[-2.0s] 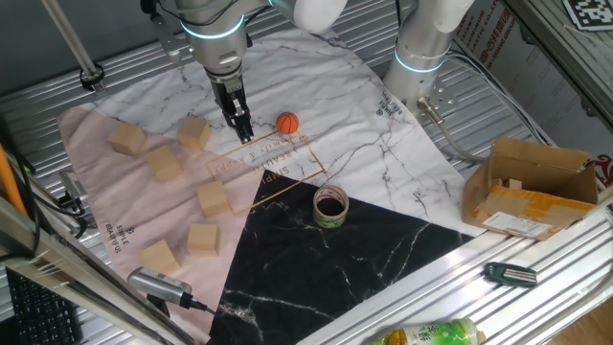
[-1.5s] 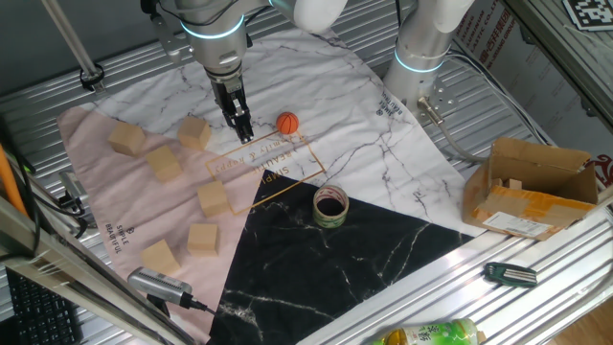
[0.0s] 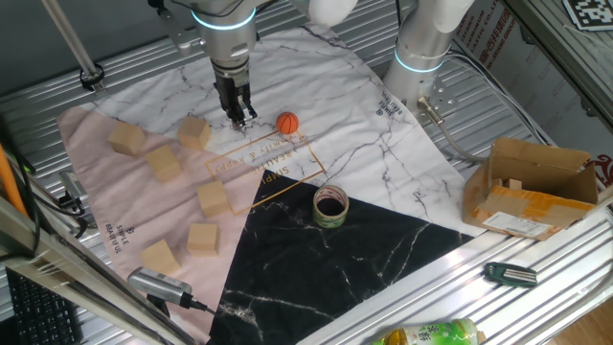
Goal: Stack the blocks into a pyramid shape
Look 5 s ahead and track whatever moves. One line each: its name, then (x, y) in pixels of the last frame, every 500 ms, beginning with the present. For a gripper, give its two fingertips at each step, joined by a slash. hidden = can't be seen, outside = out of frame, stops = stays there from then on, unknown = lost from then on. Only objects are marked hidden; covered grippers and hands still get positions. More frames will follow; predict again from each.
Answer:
gripper: (237, 127)/(237, 126) (237, 127)/(237, 127) (237, 127)/(237, 127) (237, 126)/(237, 126) (237, 126)/(237, 126) (233, 123)/(233, 123) (199, 102)/(199, 102) (160, 104)/(160, 104) (146, 119)/(146, 119) (140, 125)/(140, 125) (141, 125)/(141, 125)

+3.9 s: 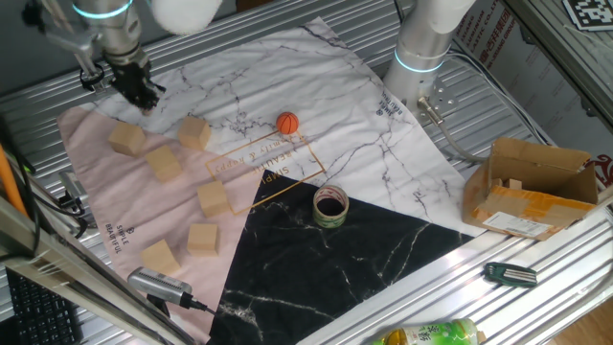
gripper: (148, 116)/(148, 116) (140, 125)/(140, 125) (142, 124)/(142, 124) (141, 125)/(141, 125) (141, 125)/(141, 125) (142, 125)/(142, 125) (140, 127)/(140, 127) (132, 130)/(132, 130) (127, 133)/(127, 133) stops

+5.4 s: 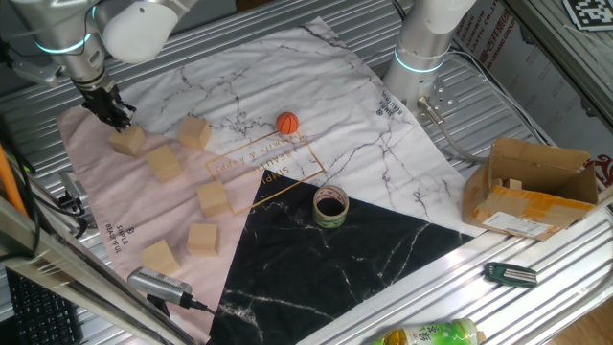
gripper: (126, 133)/(124, 132) (131, 135)/(120, 130) (138, 137)/(107, 124) (141, 139)/(109, 126) (145, 141)/(113, 129) (145, 145)/(113, 132) (145, 147)/(113, 134) (144, 147)/(116, 135) (140, 146)/(121, 138) (141, 145)/(122, 137) (145, 142)/(125, 136)

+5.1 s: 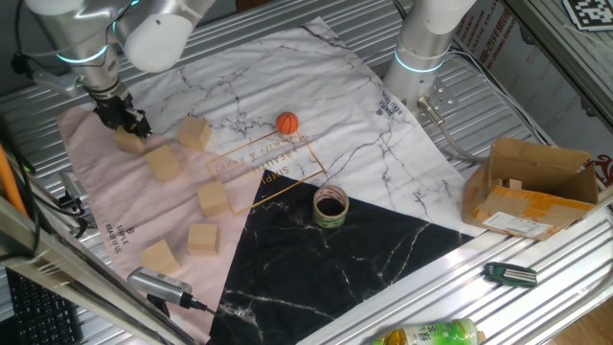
wooden cube: (131, 137) (140, 135) (144, 136) (148, 135) (152, 135) (153, 136) (152, 138) (152, 142) (154, 145) stops
gripper: (145, 142)/(125, 136) (154, 138)/(132, 136) (158, 136)/(136, 138) (165, 135)/(142, 138) (166, 135)/(143, 138) (167, 135)/(145, 139) (167, 138)/(144, 142) (167, 141)/(144, 145) (167, 145)/(145, 149) stops

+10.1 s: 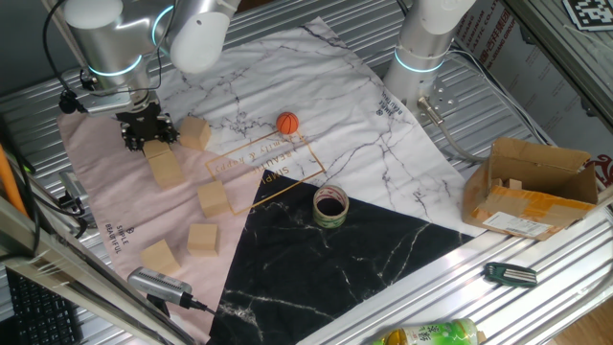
gripper: (171, 150)/(148, 156) (170, 151)/(148, 156) (170, 151)/(148, 157) (170, 151)/(148, 157) (170, 151)/(148, 157) (173, 150)/(144, 157) (173, 149)/(143, 157) (173, 149)/(143, 157) (171, 149)/(141, 156) (168, 144)/(137, 151) (170, 136)/(139, 141)

